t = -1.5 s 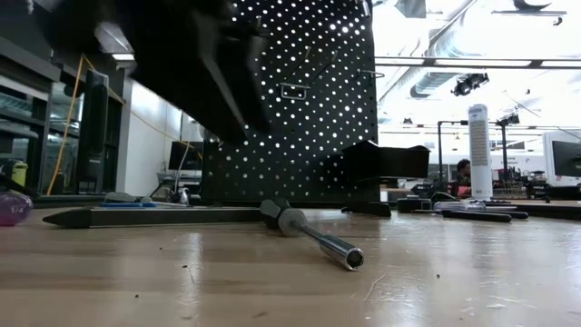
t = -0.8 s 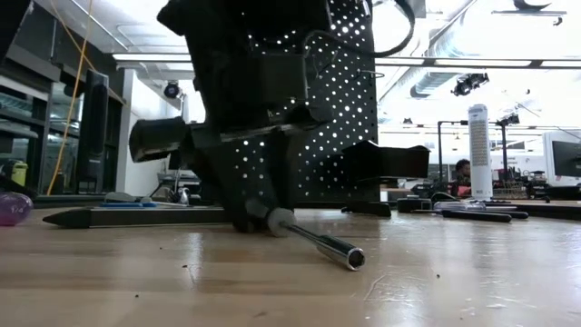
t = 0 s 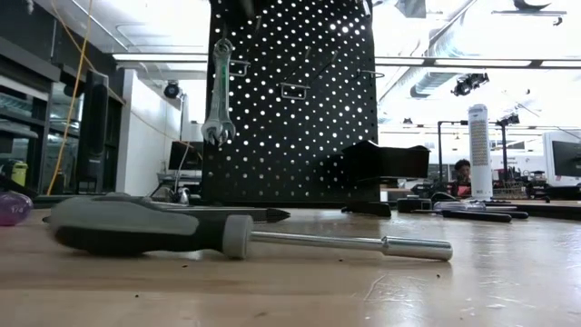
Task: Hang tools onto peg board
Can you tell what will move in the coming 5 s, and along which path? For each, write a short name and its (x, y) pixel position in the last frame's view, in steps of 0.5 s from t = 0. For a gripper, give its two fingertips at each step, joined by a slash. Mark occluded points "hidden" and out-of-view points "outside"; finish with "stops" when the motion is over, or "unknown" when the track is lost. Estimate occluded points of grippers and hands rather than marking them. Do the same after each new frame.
grey and black nut driver: (227, 233) (235, 233) (243, 232) (250, 232) hidden hidden (268, 6) (254, 2) hidden hidden (254, 1)
robot's left gripper: outside (149, 93)/(130, 81) (148, 228)/(97, 235) (163, 221)/(151, 223) outside (180, 3)/outside (254, 17)/outside outside outside outside outside
robot's right gripper: outside outside outside outside outside outside outside/(333, 1) (331, 6)/(323, 8) outside (320, 12)/(317, 13) (341, 2)/(338, 5)

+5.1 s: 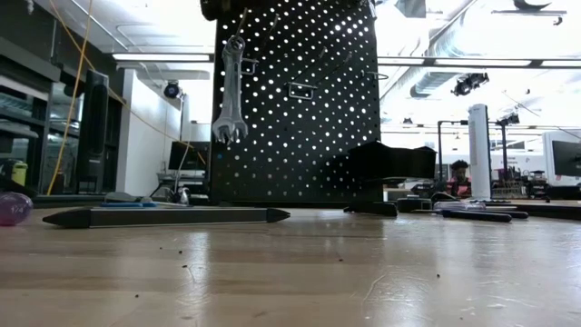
grey and black nut driver: (254, 1) hidden hidden hidden hidden hidden hidden (352, 2) (351, 2) (341, 3) (327, 4)
robot's left gripper: outside outside outside outside outside outside outside outside (133, 42)/(142, 30) (116, 136)/(122, 138) (111, 137)/(109, 136)
robot's right gripper: (359, 2)/(356, 5) outside outside outside outside outside outside outside outside outside outside

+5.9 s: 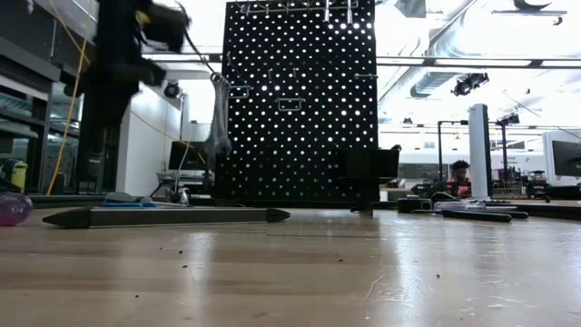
grey and black screwdriver: (138, 199) (138, 199) (138, 199) (137, 199) (122, 190) (95, 151) hidden hidden hidden hidden hidden
robot's left gripper: (109, 120)/(118, 122) (117, 146)/(124, 149) (128, 166)/(122, 169) (133, 192)/(123, 195) (111, 187)/(109, 187) (78, 142)/(78, 141) (16, 56)/(15, 46) outside outside outside outside

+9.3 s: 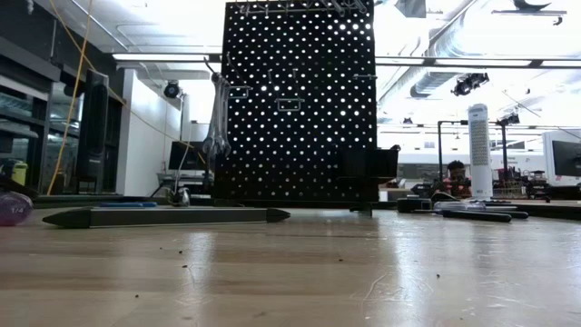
black pegboard: (298, 102) (298, 102) (298, 102) (298, 102) (298, 102) (298, 102) (298, 102) (300, 103) (301, 104) (305, 104) (311, 105)
robot's left gripper: outside outside outside outside outside outside outside outside (274, 3)/outside (276, 6)/outside (284, 14)/outside

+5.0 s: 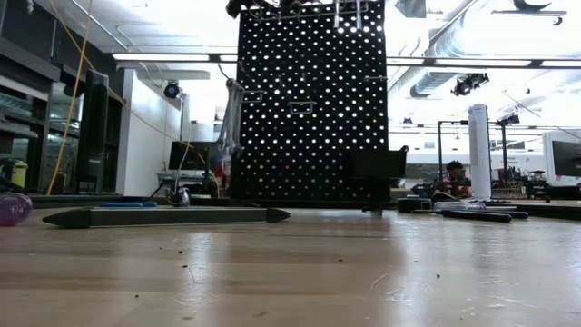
grey and black nut driver: (337, 7) (352, 7) (352, 7) (352, 7) (352, 7) (353, 7) (353, 7) (354, 7) (357, 6) (361, 5) (362, 5)
black pegboard: (311, 105) (325, 105) (325, 105) (325, 105) (325, 105) (325, 105) (326, 105) (327, 105) (329, 104) stops
robot's left gripper: (284, 14)/outside (293, 4)/outside outside outside (286, 7)/(286, 7) outside outside (292, 1)/(292, 1) outside outside outside

